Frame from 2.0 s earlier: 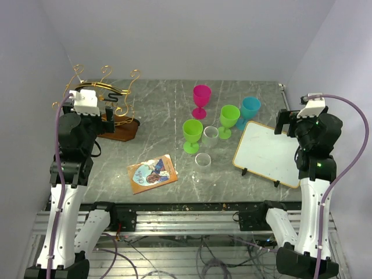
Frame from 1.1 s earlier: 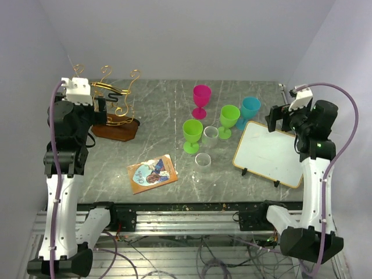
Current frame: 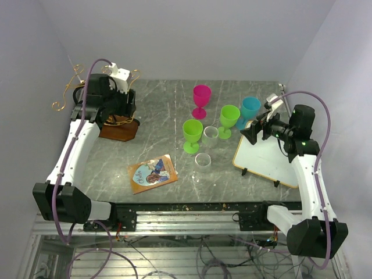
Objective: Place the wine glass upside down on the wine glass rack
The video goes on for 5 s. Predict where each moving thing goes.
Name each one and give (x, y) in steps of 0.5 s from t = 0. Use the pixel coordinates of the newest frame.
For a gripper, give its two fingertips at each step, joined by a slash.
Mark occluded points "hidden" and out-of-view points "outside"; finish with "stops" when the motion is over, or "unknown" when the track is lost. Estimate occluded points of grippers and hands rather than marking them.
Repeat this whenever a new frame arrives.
gold wire glass rack with wooden base: (105, 105) (110, 104) (123, 102) (138, 103) stops
robot's left gripper: (123, 104)/(136, 108) (133, 101)/(142, 104) (147, 98)/(156, 101) (165, 102)/(176, 105) (169, 102)/(184, 106) (161, 100)/(179, 108) (150, 98)/(168, 110) (141, 97)/(156, 115) (136, 99)/(150, 117) (131, 95)/(145, 113) (132, 94)/(146, 111)
robot's right gripper: (241, 130)/(256, 117) (240, 131)/(255, 118) (240, 131)/(255, 119) (241, 131)/(256, 119) (240, 132)/(256, 120) (240, 132)/(256, 121) (245, 127)/(262, 115) (227, 124)/(241, 109) (212, 124)/(221, 114) (210, 130)/(215, 124) (215, 130)/(216, 129)

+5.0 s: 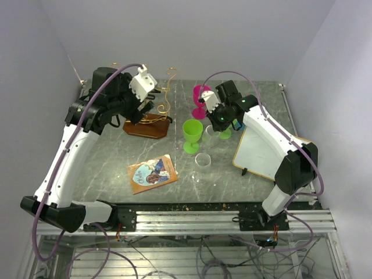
clear wine glass: (210, 138) (225, 129) (229, 100) (212, 76) (203, 73) (201, 73) (197, 75) (166, 66) (113, 52) (67, 55) (74, 74)
robot's left gripper: (132, 94)/(146, 112) (133, 88)/(149, 105) (139, 75)/(158, 86) (153, 77)/(167, 81) (170, 83)/(180, 86) (174, 81)/(179, 83) (175, 81)/(175, 81) (144, 73)/(144, 73) (80, 55)/(80, 55) (38, 58)/(38, 58) (55, 61)/(55, 61)
robot's right gripper: (215, 130)/(215, 129) (228, 129)/(229, 128) (243, 90)/(244, 89) (229, 66)/(230, 65) (219, 64)/(220, 63) (217, 64)/(218, 64) (214, 69)/(216, 67) (216, 70)/(227, 60) (194, 89)/(208, 75) (162, 116)/(174, 100) (160, 115)/(172, 101)

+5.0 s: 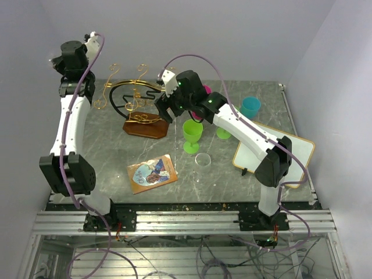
clear wine glass: (74, 74) (93, 87) (102, 88) (105, 90) (108, 90) (111, 88) (113, 85) stops
robot's left gripper: (55, 61)/(55, 61) (76, 65)/(76, 65) (88, 68)/(88, 68) (96, 67)/(96, 67) (103, 66)/(103, 66) (109, 67)/(109, 67) (112, 66)/(112, 66) (111, 63)/(111, 63) (109, 65)/(109, 65) (110, 69)/(110, 69) (109, 71)/(109, 71)
robot's right gripper: (160, 115)/(172, 101) (164, 111)/(175, 100) (166, 115)/(178, 99) (167, 117)/(178, 100) (170, 119)/(180, 100) (171, 121)/(181, 103) (171, 122)/(181, 103) (172, 122)/(181, 103) stops

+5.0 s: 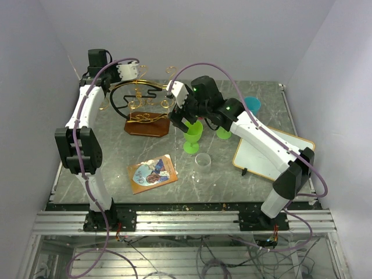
robot's left gripper: (109, 71)/(109, 72) (108, 71)/(109, 73) (106, 71)/(108, 75) (102, 67)/(105, 73) (92, 54)/(104, 65) (87, 57)/(111, 67) (86, 67)/(111, 76) (83, 72)/(108, 80) stops
robot's right gripper: (173, 124)/(182, 106) (173, 124)/(183, 106) (174, 124)/(183, 105) (174, 125)/(184, 106) (176, 124)/(185, 105) (190, 120)/(201, 101) (197, 125)/(208, 112) (198, 121)/(206, 116) (198, 123)/(202, 120) (199, 124)/(202, 122) (200, 124)/(201, 123)

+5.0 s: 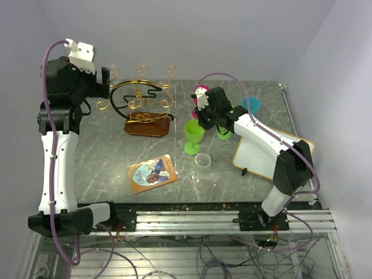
green plastic wine glass: (194, 136) (205, 118) (214, 84) (192, 66) (181, 71) (181, 73) (181, 78) (165, 85) (143, 91) (121, 99) (99, 120)
robot's left gripper: (84, 74)/(109, 80) (87, 75)/(111, 79) (104, 72)/(124, 75) (137, 74)/(150, 76) (155, 87)/(164, 88) (159, 88)/(162, 89) (160, 87)/(160, 87) (140, 82)/(140, 82) (107, 69)/(107, 69) (93, 85)/(93, 85) (74, 106)/(74, 106)
robot's right gripper: (200, 124)/(201, 123) (212, 108)/(213, 108) (227, 73)/(228, 73) (206, 53)/(207, 52) (193, 59)/(194, 58) (193, 61)/(194, 61) (192, 66)/(196, 61) (197, 73)/(205, 62) (209, 86)/(217, 74) (211, 92)/(222, 76) (213, 93)/(224, 77)

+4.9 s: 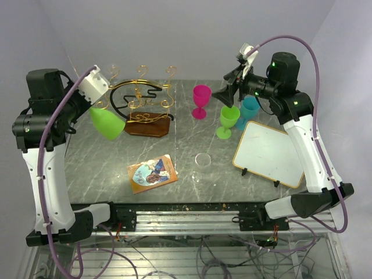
green plastic wine glass: (103, 117) (83, 129) (83, 115) (91, 110) (100, 109) (106, 111) (109, 115) (112, 118) (111, 122) (109, 124) (107, 125)
robot's left gripper: (77, 101)/(77, 101) (64, 111)/(64, 111) (69, 97)/(69, 97) (78, 90)/(78, 90) (88, 89)/(88, 89) (101, 91)/(101, 91) (103, 97)/(103, 97) (103, 101)/(103, 101) (103, 104)/(103, 104) (100, 106)/(100, 106) (96, 106)/(96, 106)

